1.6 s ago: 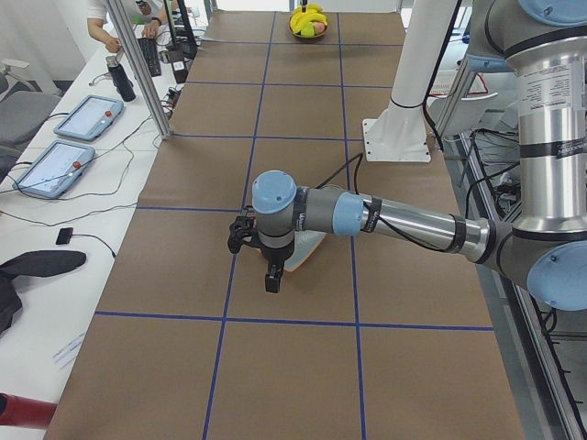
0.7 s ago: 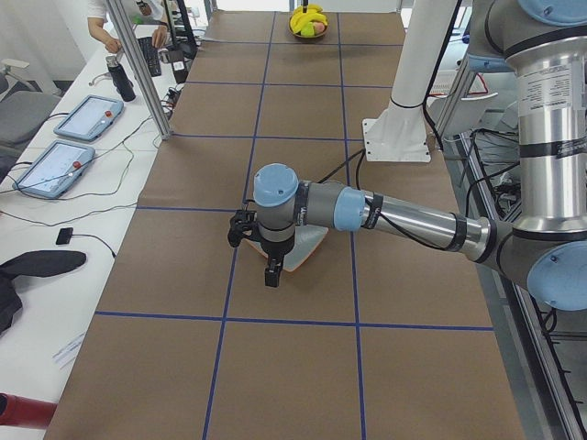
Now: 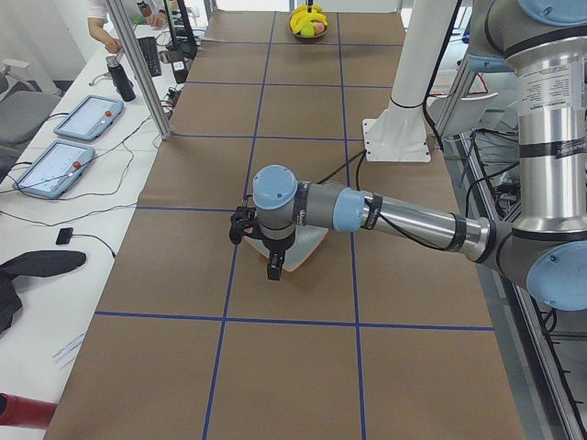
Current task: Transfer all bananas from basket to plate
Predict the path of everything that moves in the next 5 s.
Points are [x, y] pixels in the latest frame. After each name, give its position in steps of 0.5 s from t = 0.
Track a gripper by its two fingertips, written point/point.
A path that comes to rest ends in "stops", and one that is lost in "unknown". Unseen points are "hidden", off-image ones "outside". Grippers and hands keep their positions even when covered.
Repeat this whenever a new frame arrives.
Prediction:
robot's right gripper: [309, 14]/[308, 7] [314, 13]/[312, 5] [317, 14]/[314, 4] [319, 17]/[317, 7] [320, 21]/[317, 12] [319, 22]/[316, 14] [319, 23]/[317, 15] [320, 23]/[317, 16] [320, 24]/[318, 18] [318, 23]/[317, 19] [315, 19]/[313, 15]

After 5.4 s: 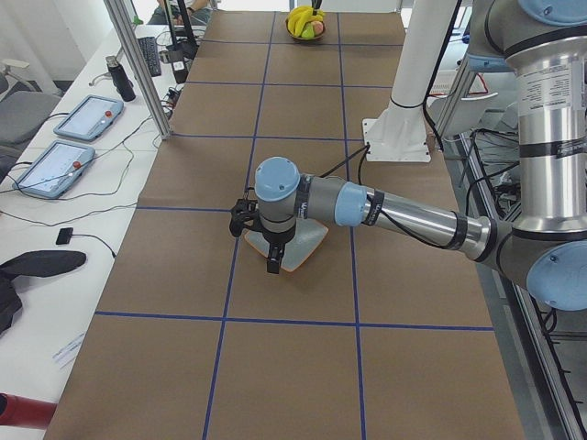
bright yellow banana: [301, 14] [299, 12] [291, 10] [279, 10] [264, 22] [268, 35] [272, 47] [277, 60] stops
robot's left gripper: [276, 268]/[283, 238] [275, 265]/[283, 235] [272, 260]/[280, 230] [255, 235]/[260, 206] [249, 206]/[252, 179] [248, 180]/[248, 155] [252, 147]/[246, 124] [256, 116]/[243, 94] [262, 93]/[246, 73] [264, 78]/[245, 61] [271, 74]/[252, 58]
robot's right gripper: [314, 17]/[313, 14] [313, 13]/[312, 10] [305, 7]/[304, 5] [290, 6]/[290, 5] [273, 18]/[274, 17] [262, 44]/[265, 44] [269, 56]/[273, 57] [279, 57]/[284, 60] [281, 54]/[287, 59] [283, 51]/[289, 57] [281, 47]/[287, 54]

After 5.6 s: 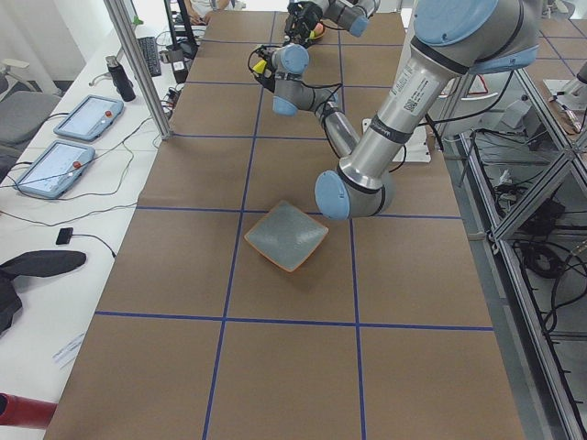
bright yellow banana: [272, 60] [274, 59] [275, 59] [275, 59] [276, 59] [278, 64] [280, 76] [280, 101] [278, 143] [276, 186] [278, 215]
robot's left gripper: [279, 71]/[260, 55] [281, 68]/[263, 53] [282, 67]/[264, 52] [283, 67]/[266, 53] [280, 65]/[269, 56] [280, 65]/[272, 58] [281, 74]/[274, 66] [287, 100]/[282, 91] [282, 145]/[280, 135] [279, 193]/[279, 182] [278, 229]/[280, 219]
robot's right gripper: [283, 48]/[288, 55] [284, 47]/[290, 55] [285, 48]/[291, 55] [286, 48]/[291, 56] [286, 49]/[292, 56] [285, 41]/[296, 57] [286, 38]/[298, 55] [285, 42]/[295, 54] [286, 49]/[291, 54] [282, 47]/[285, 47] [282, 39]/[283, 37]

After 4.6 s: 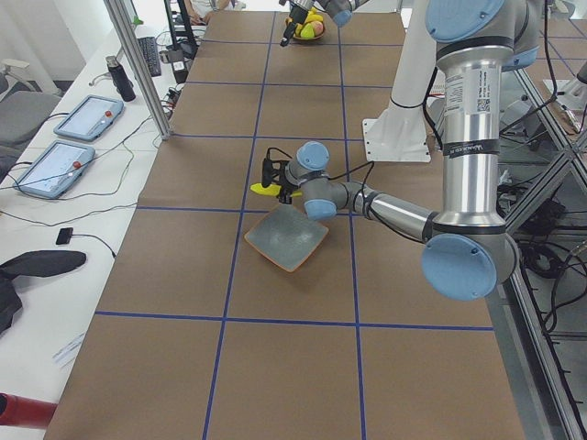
bright yellow banana: [276, 191] [278, 218] [279, 237] stops
robot's left gripper: [278, 197]/[279, 187] [278, 231]/[280, 222] [278, 246]/[279, 236] [275, 243]/[277, 233] [275, 243]/[277, 233] [275, 247]/[279, 227] [273, 240]/[279, 218] [266, 257]/[276, 233] [267, 266]/[277, 242] stops
robot's right gripper: [281, 46]/[284, 46] [282, 39]/[284, 36] [282, 36]/[284, 33] [282, 33]/[284, 31] [282, 32]/[284, 31] [282, 33]/[284, 31] [283, 29]/[285, 27] [290, 22]/[289, 17] [296, 14]/[293, 8] [299, 8]/[294, 2] [303, 11]/[297, 5]

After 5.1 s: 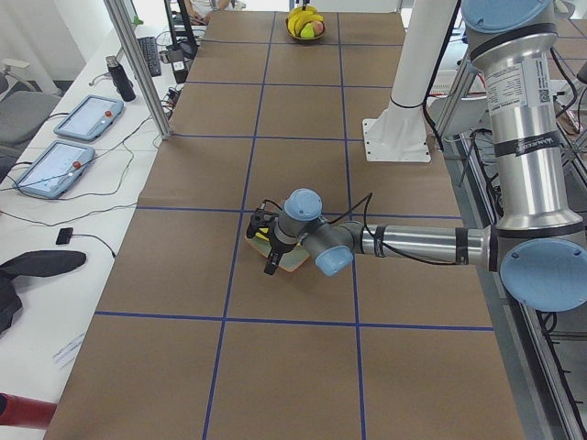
curved golden banana: [302, 13] [301, 12] [300, 10] [296, 7] [291, 5] [286, 4] [280, 2] [273, 11] [266, 31] [265, 46] [271, 57]
robot's left gripper: [267, 269]/[277, 245] [267, 269]/[277, 245] [267, 268]/[277, 244] [267, 268]/[276, 244] [266, 264]/[275, 240] [260, 246]/[265, 220] [252, 217]/[252, 191] [252, 211]/[251, 185] [250, 205]/[249, 180] [253, 174]/[248, 149] [269, 134]/[259, 111]
robot's right gripper: [304, 12]/[298, 6] [306, 14]/[300, 8] [303, 14]/[300, 11] [299, 10]/[297, 8] [294, 0]/outside outside outside/[279, 0] [268, 5]/[270, 6] [259, 26]/[262, 26] [264, 48]/[268, 51] [272, 60]/[276, 65]

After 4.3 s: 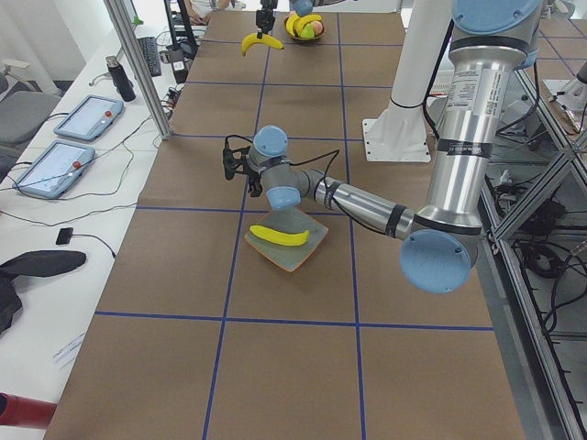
curved golden banana: [261, 41] [268, 52] [275, 63] [280, 67] [283, 69] [284, 64] [286, 60] [290, 59] stops
robot's left gripper: [250, 191]/[248, 166] [260, 153]/[253, 129] [275, 116]/[265, 94] [284, 102]/[274, 79] [287, 93]/[276, 71] [287, 81]/[275, 59] [286, 75]/[275, 53] stops
robot's right gripper: [259, 38]/[263, 40] [270, 56]/[273, 59] [274, 62]/[278, 67] [279, 62]/[283, 70] [282, 63]/[285, 71] [282, 59]/[285, 68] [285, 52]/[287, 63] [289, 51]/[291, 62] stops

